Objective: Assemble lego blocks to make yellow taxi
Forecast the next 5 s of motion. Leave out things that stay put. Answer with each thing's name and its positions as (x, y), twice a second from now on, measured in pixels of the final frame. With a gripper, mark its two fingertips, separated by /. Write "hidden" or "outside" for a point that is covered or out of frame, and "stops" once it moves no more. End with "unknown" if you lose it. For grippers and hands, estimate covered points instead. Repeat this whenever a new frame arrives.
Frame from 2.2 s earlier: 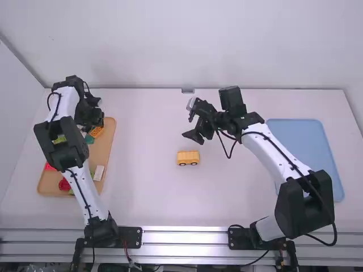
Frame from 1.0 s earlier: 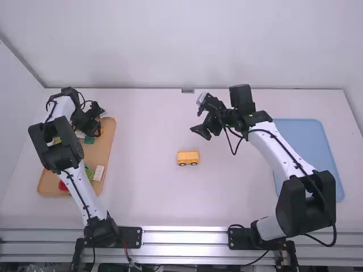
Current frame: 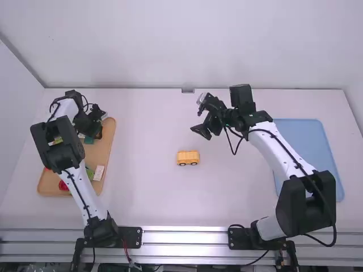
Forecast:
yellow lego brick: (96, 131) (98, 130) (98, 116) (140, 104) (161, 116) (182, 129) (181, 129) (212, 135) (222, 155) (214, 156) (214, 155)
robot's left gripper: (94, 134)/(101, 138) (96, 134)/(99, 136) (95, 119)/(99, 121) (138, 104)/(142, 109) (177, 120)/(179, 127) (183, 130)/(184, 136) (181, 121)/(186, 144) (173, 122)/(184, 139) (171, 122)/(183, 139) stops
robot's right gripper: (191, 128)/(201, 108) (191, 128)/(201, 107) (191, 126)/(201, 106) (190, 126)/(198, 106) (190, 133)/(190, 109) (180, 132)/(179, 118) (180, 130)/(179, 123) (207, 134)/(210, 129) (216, 155)/(216, 150) (208, 157)/(207, 152) (210, 167)/(208, 147)

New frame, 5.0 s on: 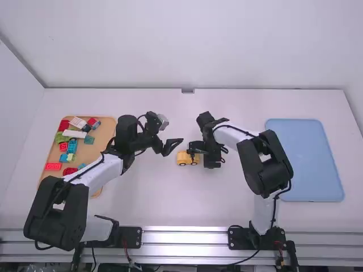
yellow lego brick: (214, 155) (214, 155) (214, 155) (214, 155) (214, 155) (214, 155) (214, 155) (214, 155) (208, 155) (201, 154) (195, 152)
robot's left gripper: (169, 123)/(182, 139) (160, 126)/(176, 139) (169, 132)/(179, 152) (182, 144)/(183, 167) (182, 146)/(184, 167) (183, 144)/(184, 165) (183, 145)/(185, 166) (186, 147)/(188, 168) (185, 147)/(188, 168) (187, 150)/(189, 170) (190, 153)/(191, 163)
robot's right gripper: (210, 167)/(208, 147) (210, 140)/(215, 120) (215, 146)/(220, 126) (216, 150)/(219, 129) (216, 154)/(220, 132) (214, 160)/(222, 141) (214, 158)/(217, 150) (214, 159)/(217, 151) (214, 159)/(216, 154) (204, 155)/(205, 148) (196, 157)/(196, 150)

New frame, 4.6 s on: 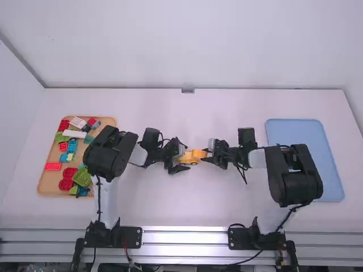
yellow lego brick: (199, 154) (194, 152) (192, 155) (191, 155) (191, 156) (191, 156) (189, 158) (185, 160) (197, 156) (262, 135) (288, 146)
yellow wheeled lego car base: (188, 158) (188, 159) (188, 160) (188, 160) (188, 160) (188, 160) (187, 162) (185, 163) (198, 159) (262, 138) (286, 148)
robot's left gripper: (188, 148)/(189, 168) (190, 153)/(191, 163) (190, 155)/(190, 166) (190, 155)/(190, 166) (190, 155)/(190, 166) (190, 155)/(190, 167) (183, 155)/(185, 173) (162, 134)/(168, 156) (128, 119)/(150, 131) (116, 119)/(141, 124) (123, 118)/(147, 123)
robot's right gripper: (201, 157)/(202, 151) (196, 155)/(196, 149) (190, 159)/(190, 153) (189, 159)/(189, 153) (189, 160)/(189, 153) (196, 158)/(195, 143) (192, 165)/(192, 144) (180, 172)/(180, 152) (188, 167)/(189, 155) (256, 140)/(266, 133) (283, 146)/(295, 147)

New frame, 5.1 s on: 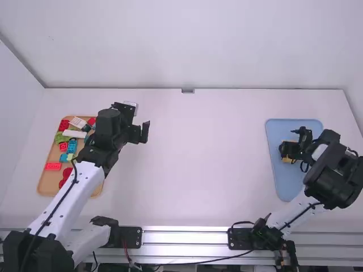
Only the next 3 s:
robot's left gripper: (124, 118)/(148, 123) (123, 120)/(147, 126) (127, 125)/(152, 135) (112, 134)/(132, 137) (113, 155)/(123, 156) (115, 155)/(118, 155) (116, 155)/(116, 155)
robot's right gripper: (280, 146)/(298, 148) (279, 133)/(304, 132) (225, 124)/(247, 111) (241, 130)/(260, 123) (251, 151)/(262, 150) (252, 166)/(255, 166) (257, 158)/(257, 158)

